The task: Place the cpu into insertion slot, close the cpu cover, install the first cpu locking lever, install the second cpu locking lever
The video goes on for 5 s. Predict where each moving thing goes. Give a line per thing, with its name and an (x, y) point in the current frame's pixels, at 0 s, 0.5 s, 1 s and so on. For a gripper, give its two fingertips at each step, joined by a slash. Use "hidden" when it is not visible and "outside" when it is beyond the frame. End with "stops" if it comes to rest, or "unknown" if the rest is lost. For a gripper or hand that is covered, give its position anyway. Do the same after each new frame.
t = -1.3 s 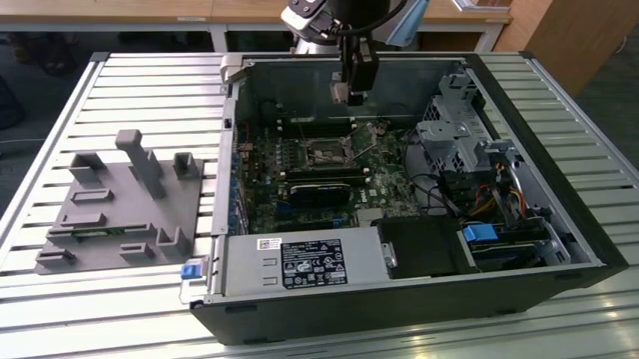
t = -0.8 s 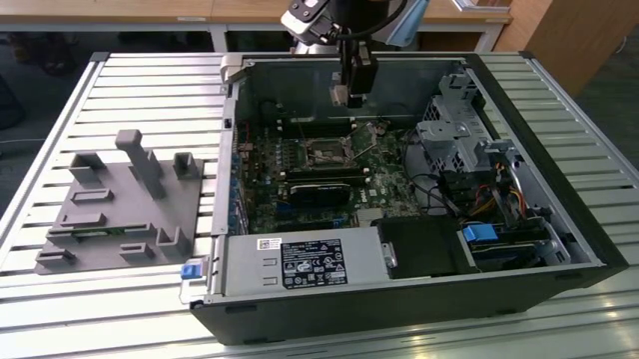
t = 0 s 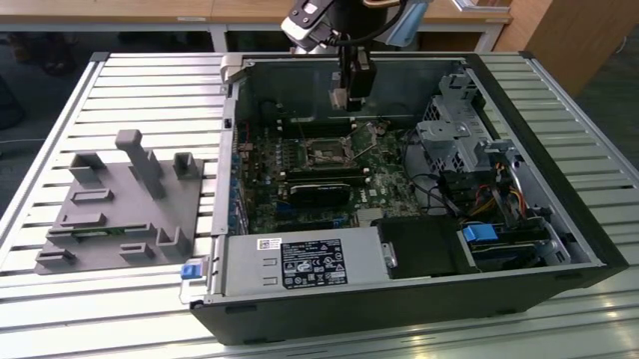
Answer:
silver CPU chip: (345, 98) (345, 100) (344, 102) (344, 104) (344, 105) (343, 107) (343, 108) (343, 110) (342, 112) stops
gripper: (352, 121)/(347, 101) (352, 122)/(347, 103) (351, 124)/(346, 104) (351, 125)/(346, 106) (350, 127)/(346, 108) (350, 128)/(345, 109) (350, 129)/(345, 110) (349, 131)/(345, 112) stops

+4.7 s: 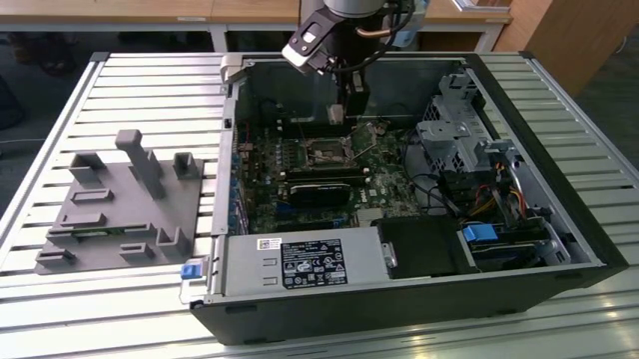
silver CPU chip: (342, 114) (342, 116) (341, 117) (341, 119) (341, 120) (340, 121) (340, 123) stops
gripper: (349, 134)/(344, 115) (348, 135)/(344, 117) (348, 137)/(344, 118) (348, 138)/(343, 119) (348, 139)/(343, 121) (347, 141)/(343, 122) (347, 142)/(343, 124) (347, 143)/(342, 125) stops

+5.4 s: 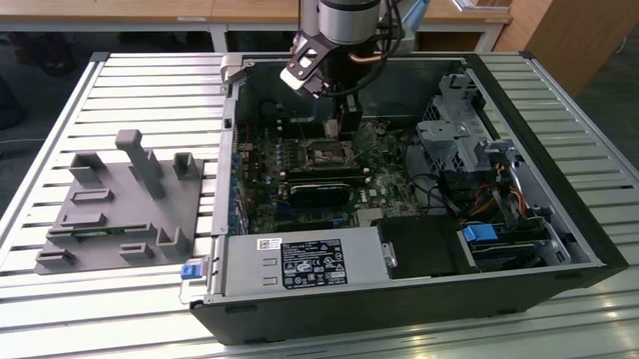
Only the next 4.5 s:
silver CPU chip: (337, 129) (336, 130) (335, 132) (334, 134) (333, 136) (332, 138) (331, 140) (330, 142) stops
gripper: (344, 147)/(340, 129) (343, 149)/(339, 130) (341, 150)/(337, 132) (341, 152)/(337, 134) (341, 154)/(337, 135) (340, 156)/(336, 137) (338, 158)/(334, 139) (337, 160)/(333, 141) stops

